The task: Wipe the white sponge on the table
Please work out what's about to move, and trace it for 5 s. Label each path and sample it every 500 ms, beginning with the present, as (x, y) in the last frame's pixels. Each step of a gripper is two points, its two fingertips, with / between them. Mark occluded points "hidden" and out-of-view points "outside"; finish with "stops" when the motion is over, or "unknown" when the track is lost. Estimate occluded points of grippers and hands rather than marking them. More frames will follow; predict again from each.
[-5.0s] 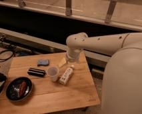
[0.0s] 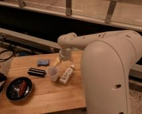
robot's right gripper: (56, 67)/(71, 62) (57, 65)/(73, 62) (56, 56)/(71, 53) (46, 53)/(61, 49) (44, 55)/(59, 50) (42, 55)/(57, 51) (41, 58)/(55, 54) (38, 60)/(51, 57) (39, 61)/(51, 58) (39, 62)/(52, 58) (40, 63)/(52, 60)

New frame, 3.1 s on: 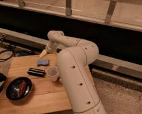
blue-grey sponge: (43, 63) (43, 63) (43, 63) (43, 63) (43, 63) (43, 63) (43, 63) (39, 64) (29, 65) stops
robot's right gripper: (41, 59)/(54, 55) (38, 60)/(51, 57) (38, 61)/(50, 58) (40, 62)/(53, 59) (39, 63)/(52, 60) (38, 64)/(50, 61) (36, 65)/(48, 63) (39, 65)/(45, 64) (40, 67)/(42, 67) (38, 67)/(44, 65) (32, 62)/(43, 57)

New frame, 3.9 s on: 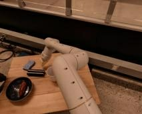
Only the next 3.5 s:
robot's right gripper: (41, 67)/(42, 66) (39, 67)/(44, 66) (33, 63)/(44, 58) (35, 63)/(41, 60) (34, 63)/(40, 60) (26, 63)/(38, 56) (23, 63)/(34, 58) (23, 64)/(34, 58)

